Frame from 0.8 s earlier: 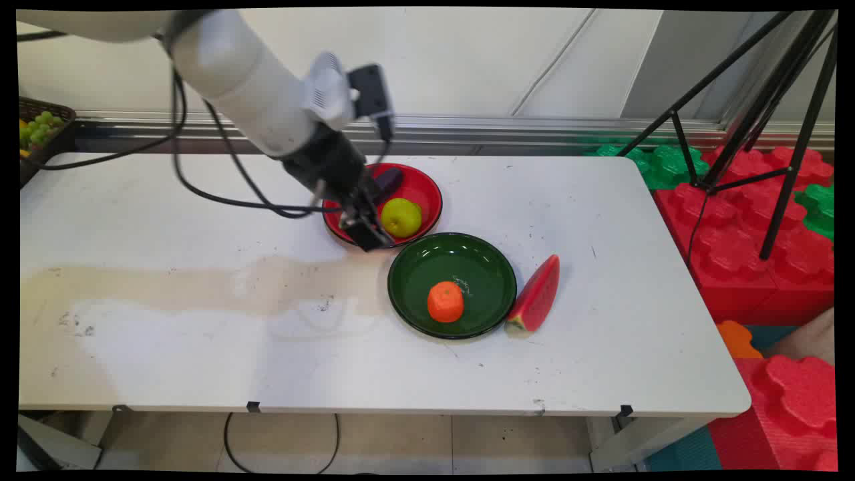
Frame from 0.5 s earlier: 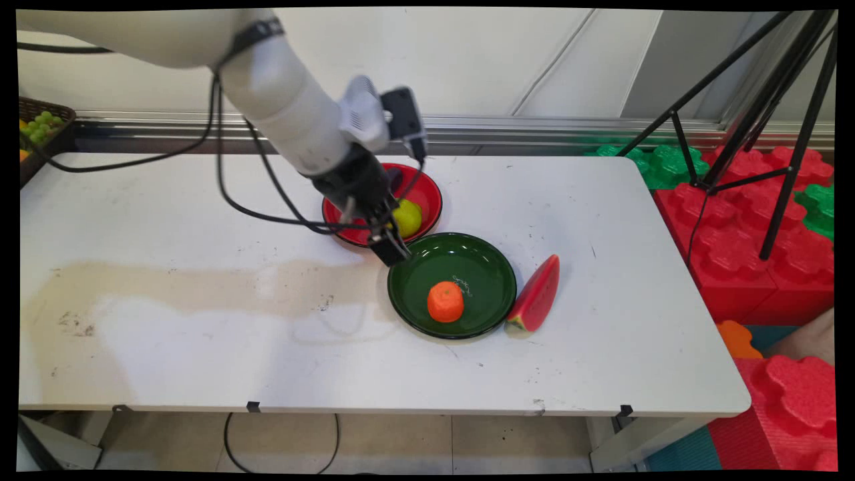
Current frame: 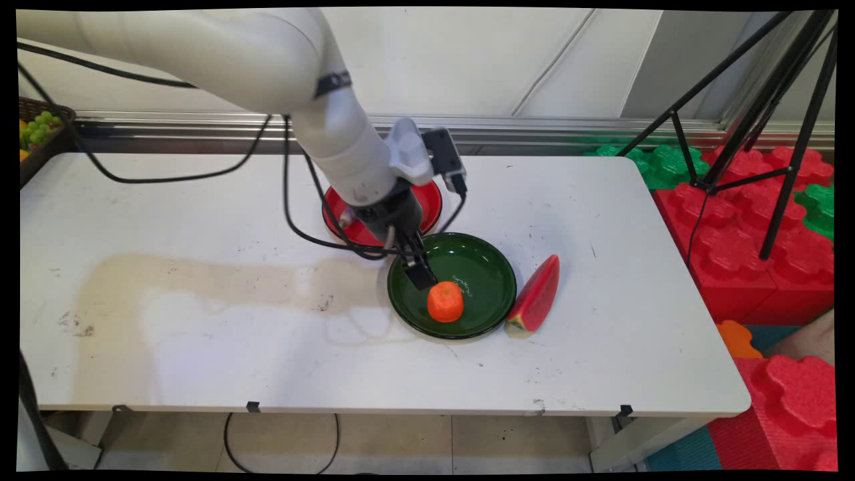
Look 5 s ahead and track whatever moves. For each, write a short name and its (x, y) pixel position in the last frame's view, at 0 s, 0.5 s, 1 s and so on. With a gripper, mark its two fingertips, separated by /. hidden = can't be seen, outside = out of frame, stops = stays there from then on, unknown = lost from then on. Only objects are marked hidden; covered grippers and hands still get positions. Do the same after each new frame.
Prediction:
orange tangerine: (445, 302) (445, 302) (445, 302) (444, 301) (444, 277) (437, 246) (404, 215) (367, 234) (329, 253) (306, 269) (311, 279)
robot gripper: (426, 287)/(427, 254) (444, 310)/(442, 273) (452, 320)/(446, 282) (451, 317)/(445, 287) (449, 293)/(445, 264) (440, 262)/(439, 233) (402, 231)/(409, 203) (364, 250)/(372, 222) (326, 269)/(335, 240) (303, 286)/(311, 256) (308, 296)/(316, 266)

